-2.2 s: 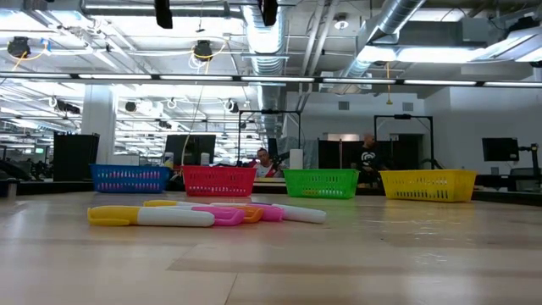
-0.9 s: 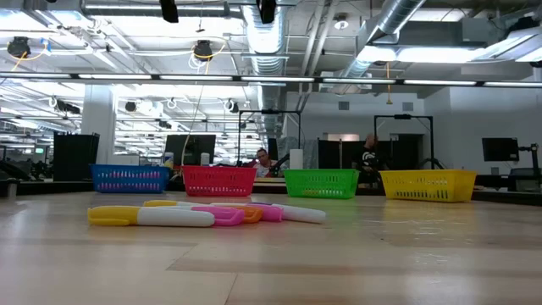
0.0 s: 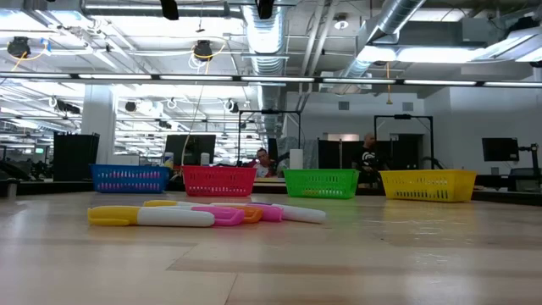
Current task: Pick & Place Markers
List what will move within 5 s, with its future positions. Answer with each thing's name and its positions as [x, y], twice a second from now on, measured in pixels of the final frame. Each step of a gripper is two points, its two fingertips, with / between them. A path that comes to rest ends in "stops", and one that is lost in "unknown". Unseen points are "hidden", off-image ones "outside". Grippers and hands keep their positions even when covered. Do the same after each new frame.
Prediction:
teal-capped marker: hidden hidden hidden hidden hidden hidden [305, 69] [322, 107] hidden hidden hidden
robot's left gripper: outside outside outside outside outside outside outside [211, 25]/[217, 5] [220, 36]/[226, 15] [220, 38]/[226, 17] [218, 41]/[222, 18]
robot's right gripper: outside outside outside outside outside outside [248, 29]/[248, 31] [323, 132]/[324, 133] [334, 161]/[335, 162] [336, 150]/[338, 150] [325, 52]/[327, 55]

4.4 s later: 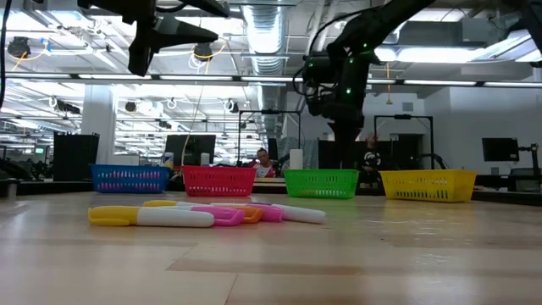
robot's left gripper: [220, 35]/[227, 14] [219, 42]/[224, 20] [206, 26]/outside [195, 14]/outside stops
robot's right gripper: [338, 160]/[339, 160] [323, 66]/[325, 68] [332, 52]/[332, 59] [309, 129]/[312, 135] [298, 188]/[304, 189] [294, 187]/[306, 189] [296, 193]/[308, 194] [294, 191]/[307, 193] [294, 199]/[307, 202] [300, 228]/[311, 225] [310, 223]/[313, 224]

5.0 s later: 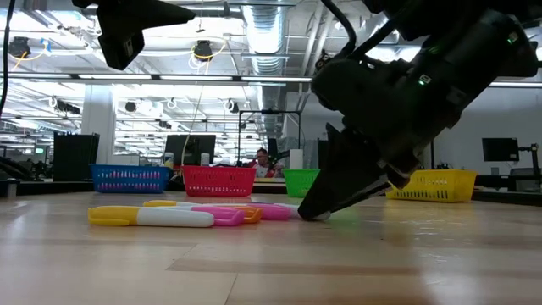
purple-capped marker: [290, 211] [300, 142] [309, 72] [321, 102] [334, 157] hidden hidden hidden hidden hidden hidden
robot's left gripper: [197, 15]/outside [197, 15]/outside [194, 11]/outside [215, 32]/[216, 7] [235, 61]/[241, 48] [239, 75]/[246, 65] [237, 78]/[242, 64] [188, 30]/outside outside outside outside
robot's right gripper: [310, 223]/[313, 224] [297, 136]/[299, 137] [315, 62]/[317, 63] [327, 95]/[328, 96] [338, 156]/[339, 156] [336, 167]/[339, 168] [305, 101]/[307, 104] [290, 76]/[293, 83] [296, 68]/[299, 80] [237, 149]/[245, 155] [226, 168]/[235, 170]

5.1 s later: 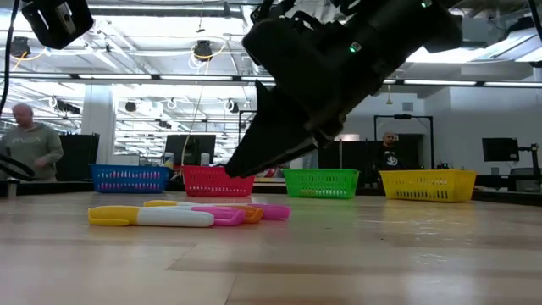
pink-capped marker: [252, 211] [252, 211] [252, 209] [253, 205] [254, 201] [273, 178] [303, 140] [329, 149] [335, 168] [327, 182] [324, 191]
robot's left gripper: outside outside outside outside outside outside outside [181, 21]/outside [209, 50]/[216, 32] [220, 58]/[226, 40] [196, 94]/[201, 74]
robot's right gripper: [229, 173]/[238, 174] [243, 186]/[250, 185] [249, 207]/[256, 203] [251, 219]/[258, 215] [255, 215]/[257, 215] [264, 159]/[266, 160] [312, 111]/[314, 111] [327, 149]/[329, 149] [335, 166]/[336, 166] [335, 163]/[337, 162] [323, 141]/[331, 144]

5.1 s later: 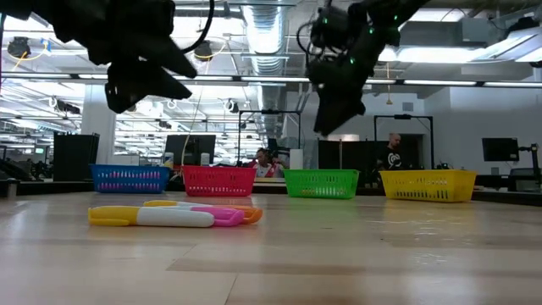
yellow-capped marker: [184, 207] [184, 207] [184, 207] [186, 207] [188, 208] [195, 167] hidden hidden hidden hidden hidden
robot's left gripper: [191, 96]/[194, 77] [178, 120]/[168, 116] [185, 161]/[175, 158] [174, 204]/[156, 201] [171, 223]/[161, 223] [180, 198]/[176, 198] [227, 23]/[227, 16] outside outside outside outside
robot's right gripper: [317, 133]/[323, 137] [304, 112]/[309, 119] [310, 81]/[317, 92] [317, 52]/[324, 65] [315, 45]/[321, 59] [296, 11]/[301, 31] outside outside outside outside outside

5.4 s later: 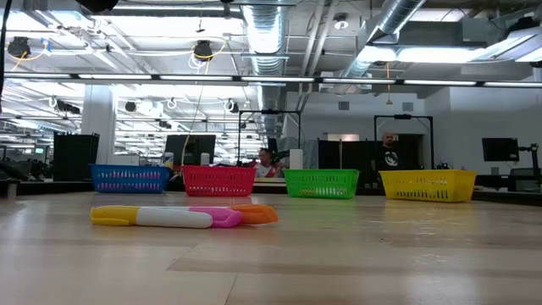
robot's left gripper: outside outside outside [203, 60]/[198, 45] [190, 94]/[186, 81] [187, 106]/[184, 94] [184, 113]/[182, 101] [158, 116]/[147, 98] [150, 126]/[136, 112] [175, 161]/[165, 147] [133, 200]/[123, 190]
robot's right gripper: outside outside outside [292, 118]/[293, 118] [315, 175]/[316, 174] [309, 174]/[315, 173] [300, 145]/[307, 145] [275, 111]/[284, 116] [289, 78]/[301, 81] [353, 32]/[362, 25] [389, 17]/[394, 18]

